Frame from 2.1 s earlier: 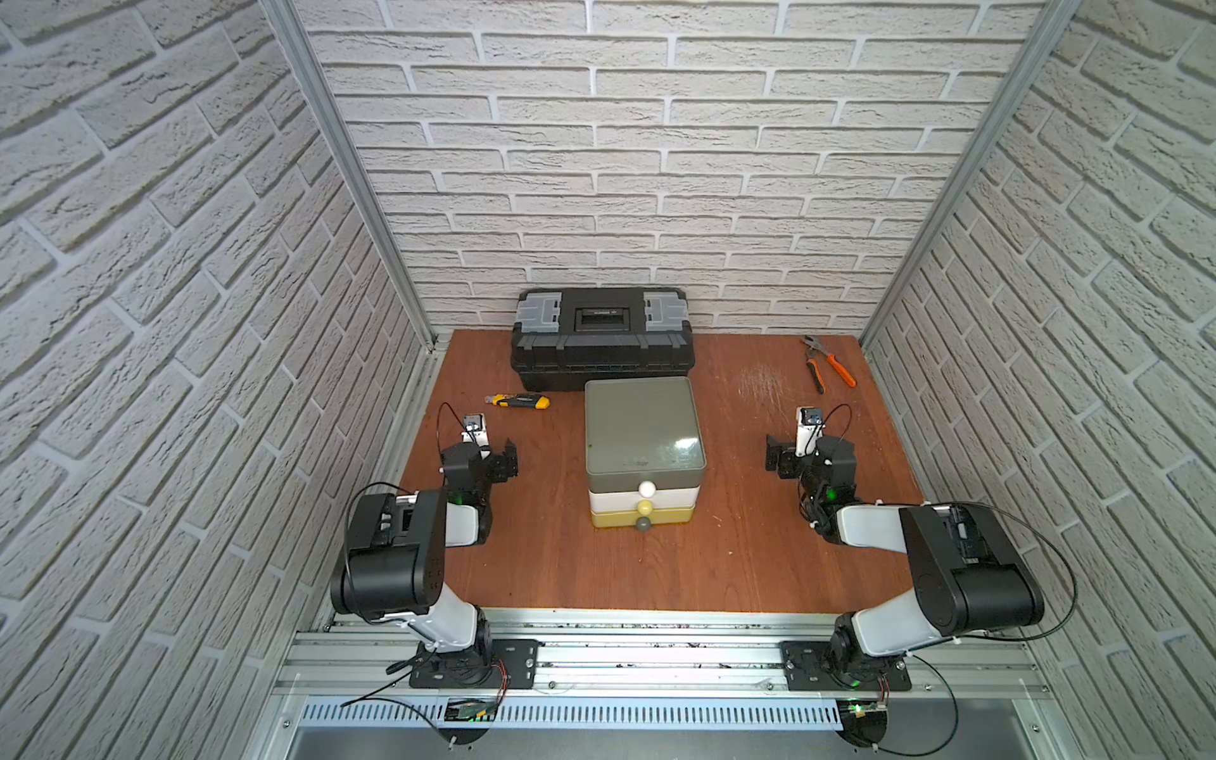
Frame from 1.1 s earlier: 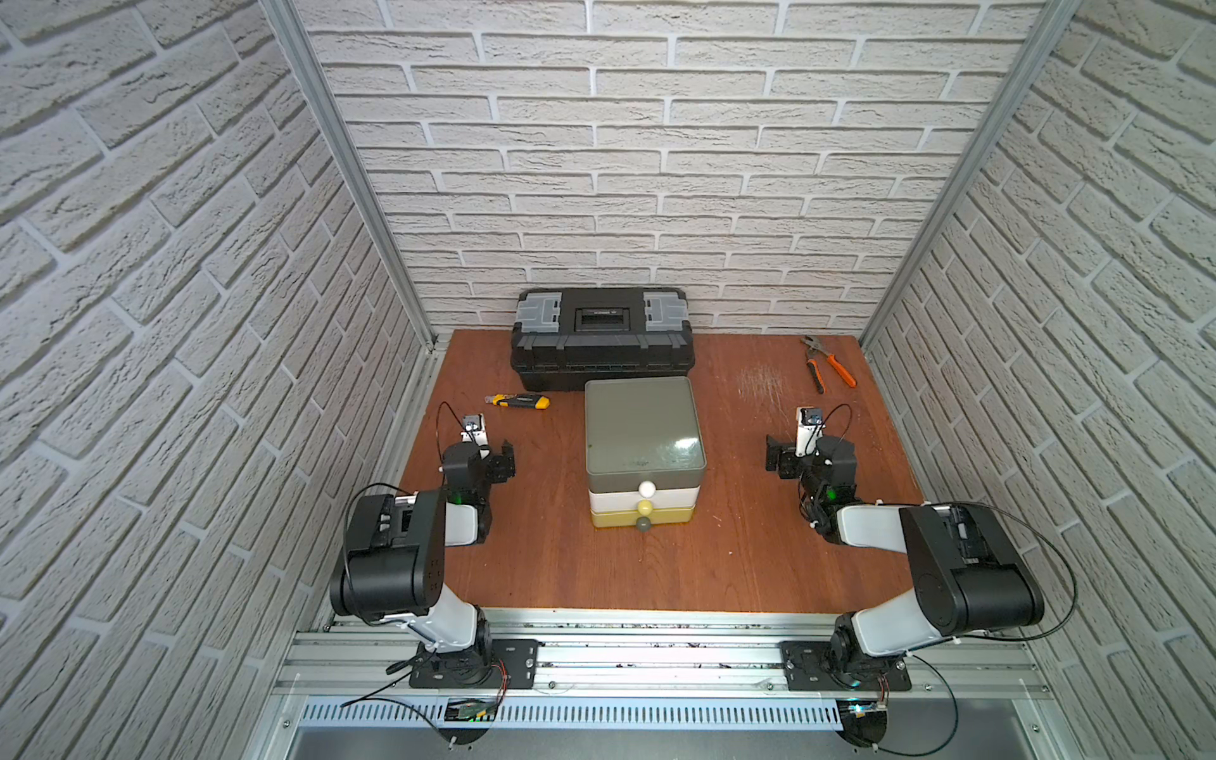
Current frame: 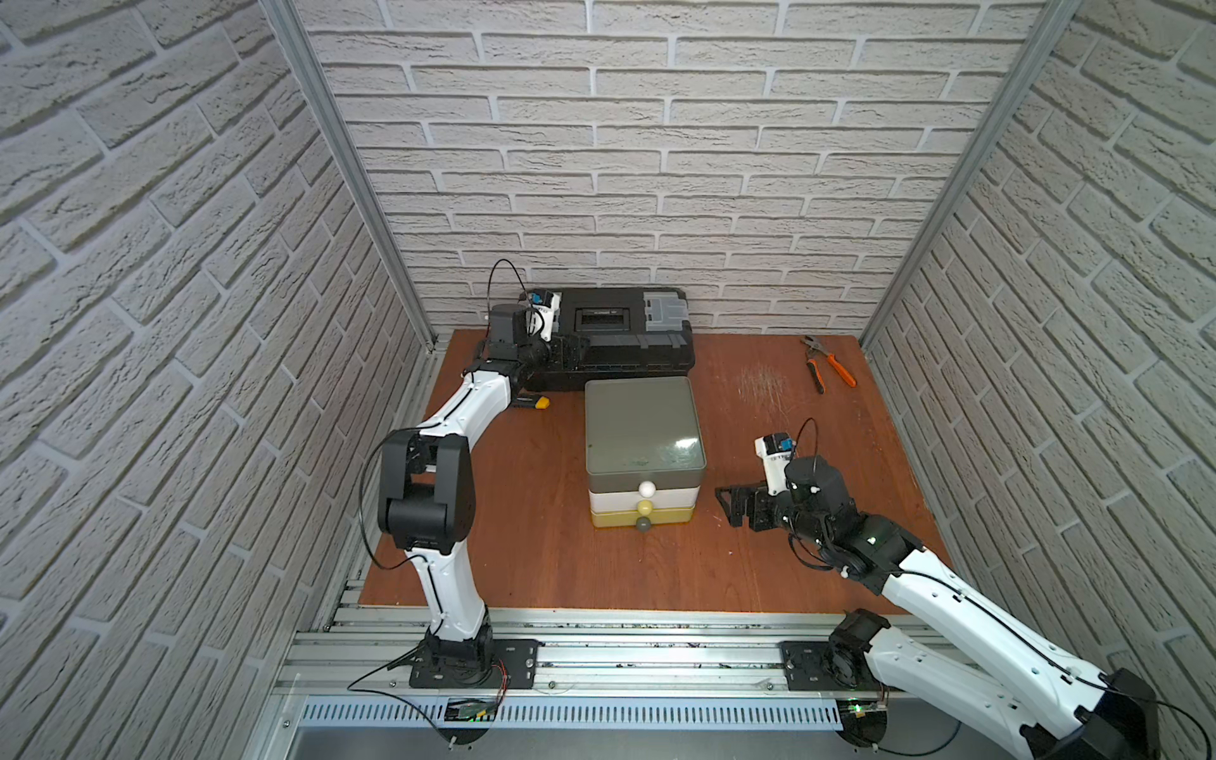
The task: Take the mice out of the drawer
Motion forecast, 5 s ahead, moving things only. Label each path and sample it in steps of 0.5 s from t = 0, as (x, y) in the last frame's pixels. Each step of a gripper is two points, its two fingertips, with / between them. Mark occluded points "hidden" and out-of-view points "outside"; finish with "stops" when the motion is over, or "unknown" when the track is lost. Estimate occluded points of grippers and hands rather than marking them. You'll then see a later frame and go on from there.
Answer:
olive-gray drawer with white knob: (644, 435) (645, 432) (646, 429) (648, 425) (648, 424) (650, 425) (654, 426) (649, 421) (649, 418) (663, 423) (677, 433)
robot's left gripper: (555, 335)/(590, 343) (591, 352)/(623, 364) (571, 367)/(608, 380) (574, 382)/(612, 395) (571, 394)/(610, 407) (585, 399)/(626, 410) (587, 405)/(629, 415) (580, 401)/(624, 410) (579, 392)/(593, 394) stops
robot's right gripper: (717, 491)/(759, 485) (685, 497)/(723, 486) (689, 481)/(727, 466) (713, 451)/(752, 442) (715, 446)/(749, 441) (696, 471)/(709, 472) (686, 469)/(692, 471) (681, 458)/(683, 459) (680, 458)/(682, 459) (702, 462)/(705, 462) (721, 472)/(724, 472)

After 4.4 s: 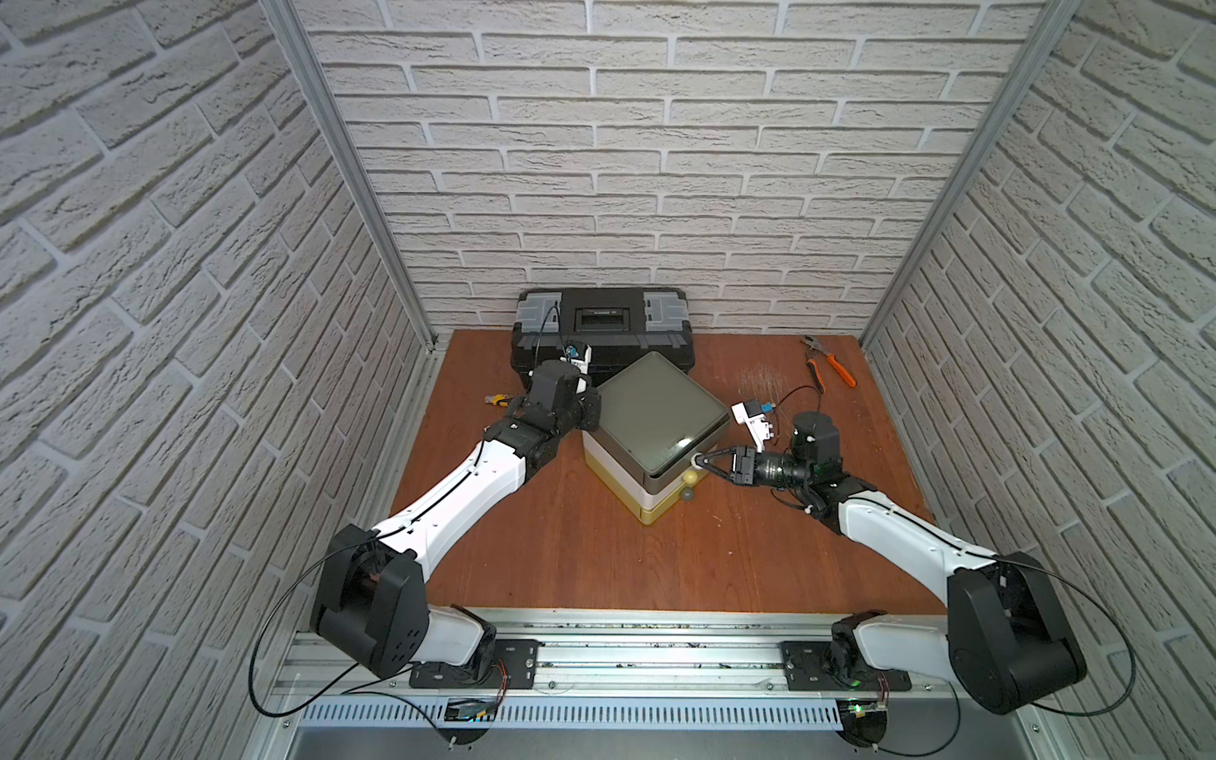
small three-drawer cabinet: (654, 433) (654, 431) (636, 422) (619, 414) stops
olive-gray drawer with white knob: (661, 422) (676, 431) (681, 442) stops
white drawer with yellow knob: (652, 441) (652, 439) (634, 429) (617, 421) stops
robot's left gripper: (586, 397)/(594, 399) (583, 396)/(591, 398) (573, 391)/(580, 392) (544, 384)/(554, 386) (535, 390)/(579, 405) (659, 405)/(689, 438) (679, 392)/(702, 428) (683, 397)/(701, 438) (676, 378)/(693, 424) (689, 404)/(699, 444) (689, 421)/(695, 452)
robot's right gripper: (699, 460)/(701, 461) (720, 470)/(723, 471) (728, 481)/(732, 482) (735, 493)/(735, 493) (752, 480)/(765, 485) (759, 438)/(786, 448) (750, 435)/(776, 444) (747, 440)/(772, 449) stops

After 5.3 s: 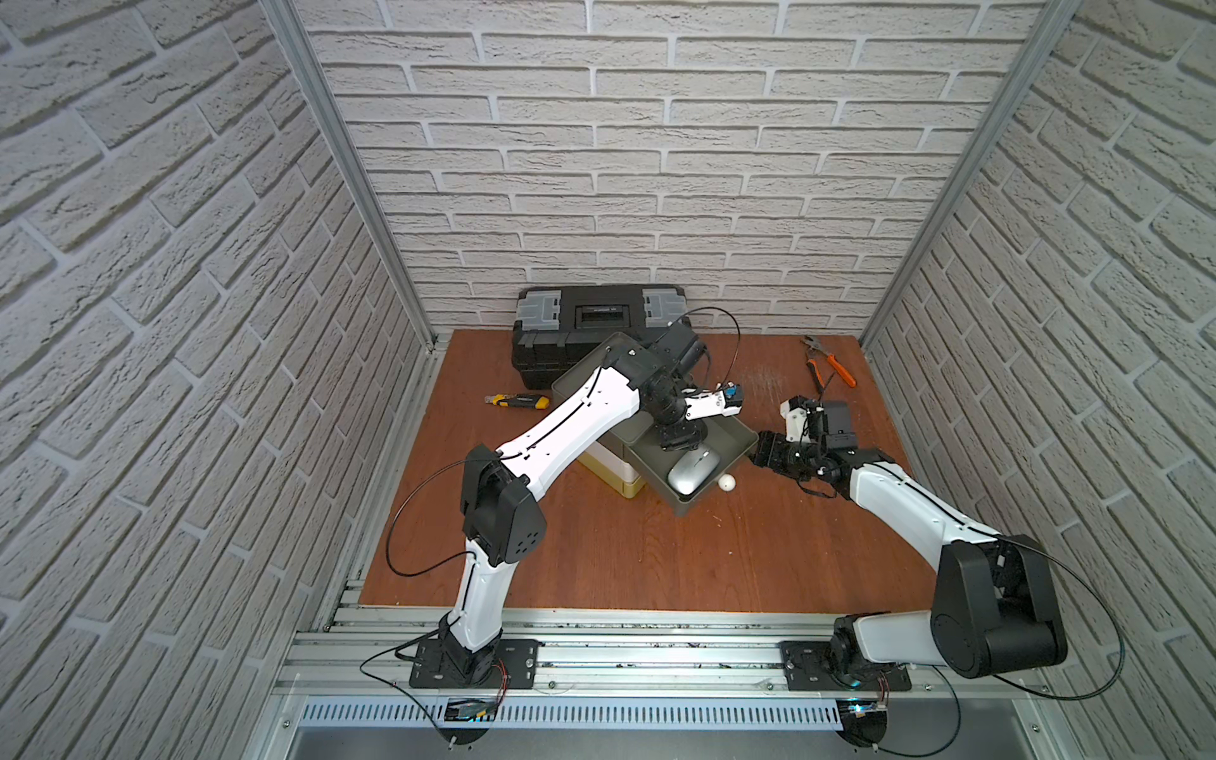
black computer mouse: (678, 431) (678, 431) (674, 429) (670, 427) (670, 426) (665, 442) hidden hidden hidden (576, 562) (576, 562)
robot's left gripper: (689, 421)/(694, 449) (694, 415)/(697, 445) (687, 409)/(689, 441) (681, 410)/(682, 438) (679, 415)/(680, 443) (701, 410)/(701, 444) (592, 485)/(610, 515) (543, 522)/(572, 531) (560, 545)/(590, 555) (590, 465)/(641, 488) (651, 434)/(673, 464)

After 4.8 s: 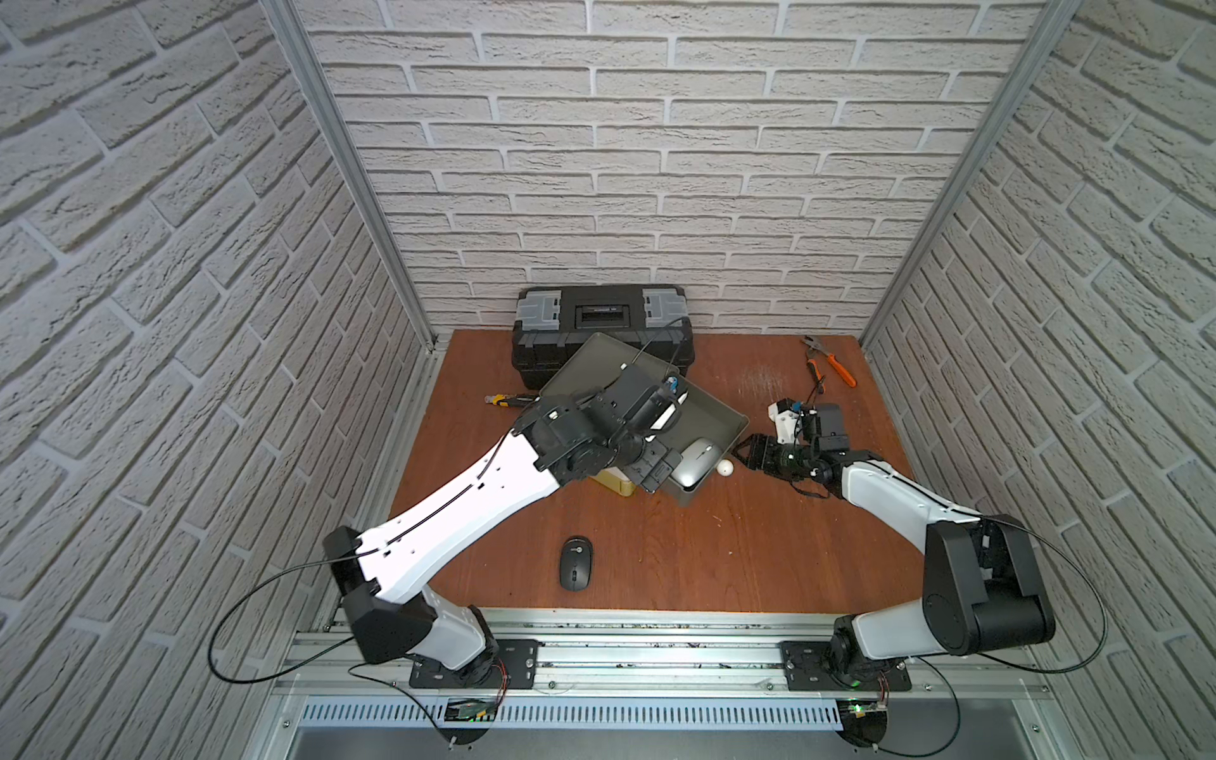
silver computer mouse: (693, 462) (693, 462) (693, 462) (693, 461) (691, 458) (697, 448) (699, 445) (698, 438) (693, 426) (631, 466) hidden
robot's left gripper: (625, 425)/(665, 463) (675, 422)/(691, 451) (689, 432)/(703, 461) (681, 436)/(696, 467) (680, 441)/(694, 476) (680, 436)/(693, 469) (685, 430)/(695, 465) (686, 433)/(693, 458) (678, 417)/(685, 444) (618, 433)/(634, 463) (574, 539)/(599, 561)
robot's right gripper: (733, 451)/(754, 459) (733, 450)/(753, 458) (723, 454)/(742, 464) (710, 446)/(725, 457) (704, 447)/(720, 457) (704, 449)/(720, 459) (703, 449)/(719, 459) (703, 449)/(719, 459) (701, 448)/(716, 458) (704, 450)/(720, 459) (727, 447)/(745, 458)

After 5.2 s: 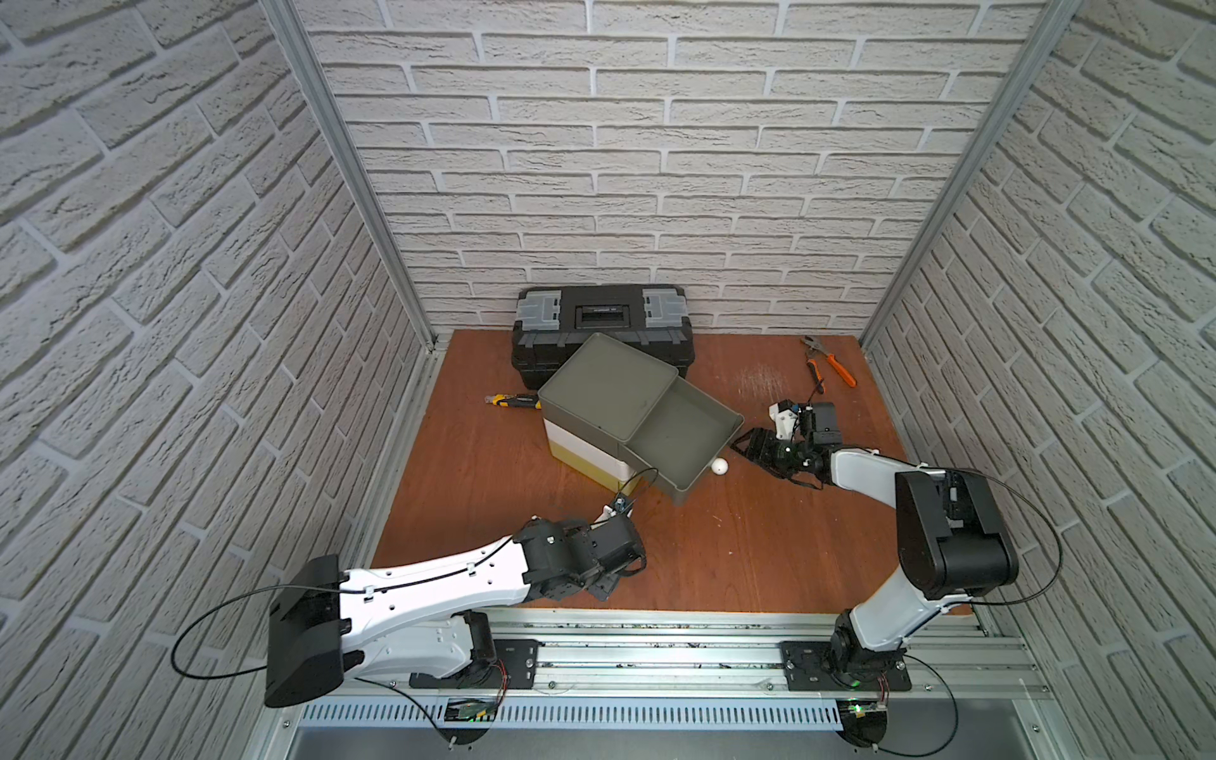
olive-gray drawer with white knob: (665, 429) (665, 429) (656, 423) (645, 415) (632, 406) (613, 396) (608, 395) (611, 398) (617, 403) stops
robot's left gripper: (586, 549)/(612, 567) (608, 545)/(636, 554) (608, 566)/(637, 572) (590, 575)/(633, 582) (584, 474)/(639, 489) (469, 381)/(524, 377) (522, 359)/(563, 359) (577, 364)/(616, 372) (581, 378)/(621, 386) stops
robot's right gripper: (733, 445)/(750, 456) (740, 439)/(759, 451) (743, 443)/(765, 452) (708, 430)/(730, 436) (690, 418)/(711, 423) (670, 411)/(689, 416) (660, 413)/(679, 418) (665, 427)/(684, 430) (676, 454)/(694, 457) (667, 450)/(676, 453) (666, 450)/(671, 452)

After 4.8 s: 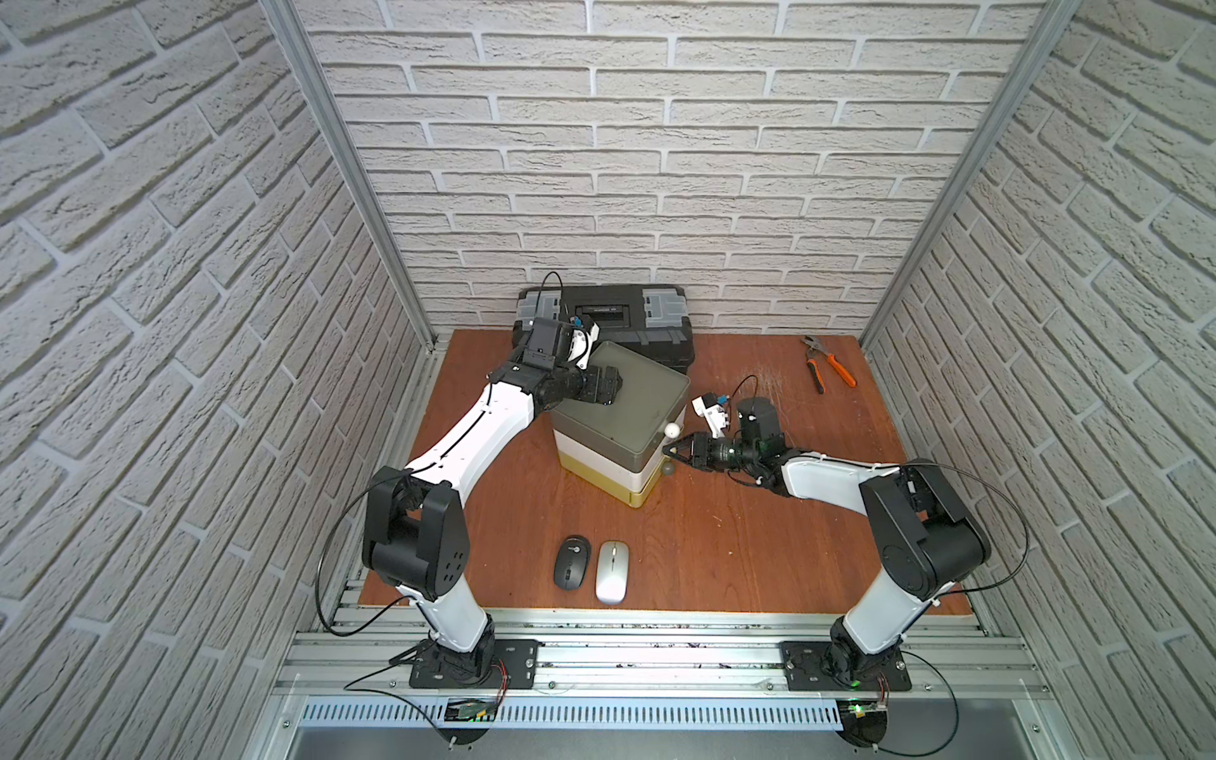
white drawer with yellow knob: (617, 429) (642, 442) (667, 455) (682, 464) stops
black computer mouse: hidden hidden (693, 479) (697, 484) (698, 484) (699, 484) (699, 483) (696, 477) (706, 467) (625, 521) (543, 558)
robot's left gripper: (582, 378)/(622, 386) (576, 377)/(616, 384) (553, 372)/(595, 378) (591, 351)/(636, 375) (691, 425)/(724, 459) (699, 448)/(728, 480) (691, 465)/(715, 493) (688, 464)/(706, 488) (703, 457)/(721, 481) (617, 501)/(643, 523) (525, 555)/(558, 556)
robot's right gripper: (665, 450)/(669, 452) (684, 457)/(688, 459) (713, 480)/(718, 482) (730, 497)/(736, 499) (752, 490)/(772, 498) (794, 493)/(821, 511) (786, 484)/(812, 501) (768, 471)/(791, 487) (766, 469)/(788, 484) stops

